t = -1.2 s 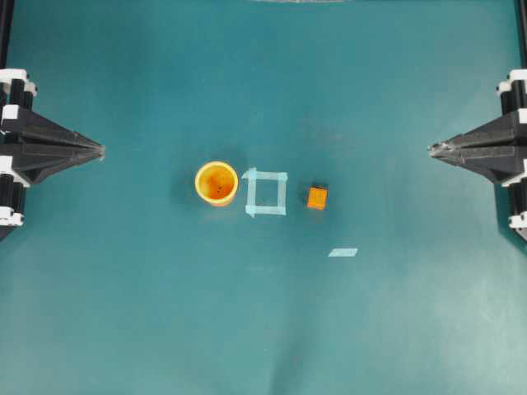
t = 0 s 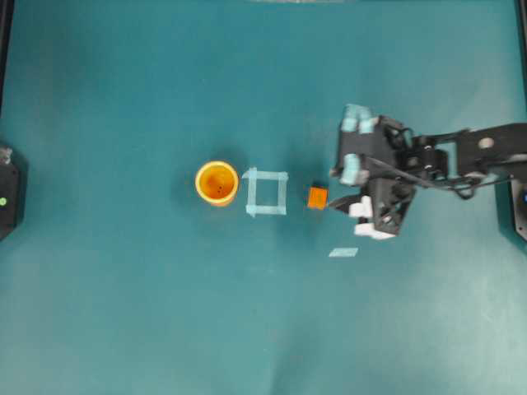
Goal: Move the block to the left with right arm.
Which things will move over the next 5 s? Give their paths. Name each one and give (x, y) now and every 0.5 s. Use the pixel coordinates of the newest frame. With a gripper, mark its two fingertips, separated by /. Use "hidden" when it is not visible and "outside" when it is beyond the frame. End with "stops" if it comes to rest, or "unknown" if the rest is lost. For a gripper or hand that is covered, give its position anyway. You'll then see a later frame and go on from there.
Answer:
orange block: (317, 197) (317, 197) (320, 195) (344, 179) (334, 165) (240, 148) (191, 154) (142, 159) (101, 164) (97, 165) (90, 167)
robot's right gripper: (325, 216)/(328, 166) (310, 220)/(316, 173) (313, 213)/(317, 178) (349, 198)/(352, 159) (344, 188)/(346, 146) (209, 164)/(211, 121) (129, 162)/(132, 120) (104, 174)/(106, 131) (94, 184)/(96, 141) (90, 187)/(91, 143) (82, 190)/(83, 145)

